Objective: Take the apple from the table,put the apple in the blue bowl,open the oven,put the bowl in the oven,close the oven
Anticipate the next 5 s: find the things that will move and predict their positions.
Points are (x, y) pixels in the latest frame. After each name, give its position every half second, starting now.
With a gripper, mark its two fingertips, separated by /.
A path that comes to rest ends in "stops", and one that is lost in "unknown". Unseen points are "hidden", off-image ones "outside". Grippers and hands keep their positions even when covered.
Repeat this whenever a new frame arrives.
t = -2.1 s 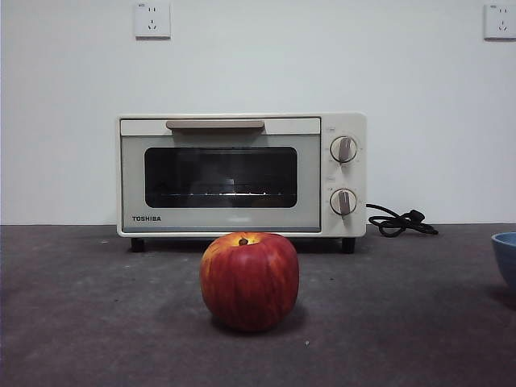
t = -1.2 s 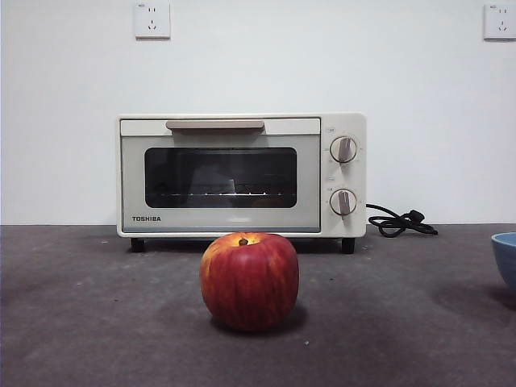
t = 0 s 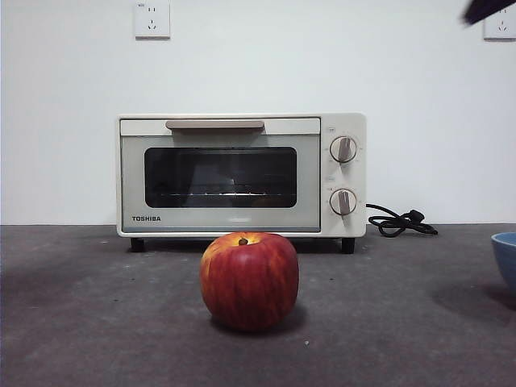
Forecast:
red apple: (249, 281) (249, 281) (249, 281) (249, 281) (300, 226) (443, 151) hidden hidden hidden hidden hidden
left gripper: outside outside outside outside outside (31, 39)/(36, 35) (65, 44)/(69, 40) (138, 59)/(141, 56) (190, 75)/(192, 72) (194, 94)/(196, 91) (200, 118)/(203, 115)
right gripper: (466, 21)/(514, 44) (269, 146)/(315, 173) (204, 209)/(295, 223) (194, 268)/(294, 267) (256, 227)/(336, 211) (410, 154)/(457, 143) (504, 188)/(514, 183) (514, 240)/(514, 235) (514, 252)/(514, 246) (514, 254)/(514, 246) outside

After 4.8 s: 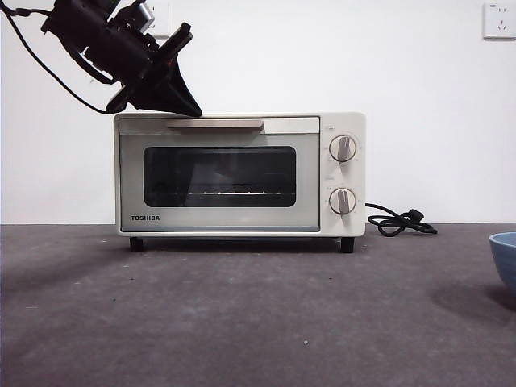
blue bowl: (513, 263) (513, 263) (513, 263) (513, 263) (513, 263) (513, 263) (513, 263) (513, 263) (513, 263) (509, 262) (427, 214)
oven door with glass window: (220, 174) (220, 175) (215, 180) (210, 198) (209, 208) (206, 229) (206, 241) stops
left gripper: (198, 116)/(201, 113) (204, 121)/(207, 118) (199, 143)/(202, 139) (182, 189)/(186, 185) (177, 210)/(181, 206) (175, 231)/(180, 227) (177, 200)/(182, 195) outside outside outside outside

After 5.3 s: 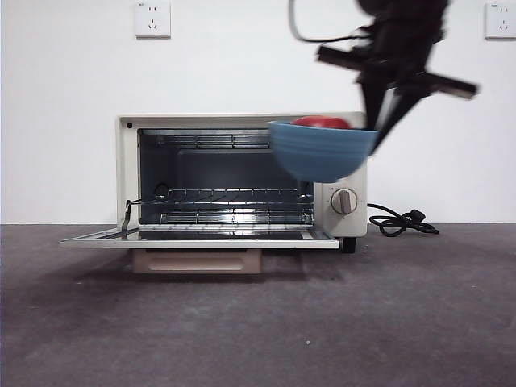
red apple: (321, 139) (267, 148) (270, 153) (273, 165) (264, 168) stops
blue bowl: (322, 151) (266, 159) (268, 163) (271, 174) (263, 176) stops
left gripper: outside outside outside outside outside outside outside (31, 48)/(38, 43) (45, 110)/(50, 106) (45, 200)/(50, 196) (45, 264)/(50, 260)
right gripper: (368, 152)/(372, 155) (304, 164)/(308, 166) (302, 168)/(306, 171) (305, 178)/(309, 180) (296, 177)/(312, 185) (295, 165)/(321, 176) (298, 124)/(323, 132) (301, 70)/(327, 78) outside outside outside

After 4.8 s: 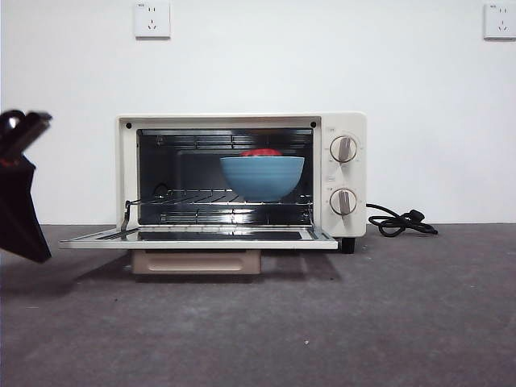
blue bowl: (262, 177) (262, 177) (262, 177) (262, 177) (262, 177) (263, 173) (263, 168) (263, 165) (262, 169) stops
oven door with glass window: (206, 241) (206, 241) (206, 241) (206, 241) (206, 240) (207, 227) (210, 206) (215, 183) (219, 175) stops
left gripper: (44, 261)/(49, 257) (47, 267)/(52, 263) (49, 258)/(53, 254) (53, 257)/(57, 253) (63, 266)/(67, 262) (79, 253)/(83, 250) (97, 217)/(101, 214) (115, 170)/(119, 167) (129, 131)/(132, 128) (127, 72)/(129, 69) outside

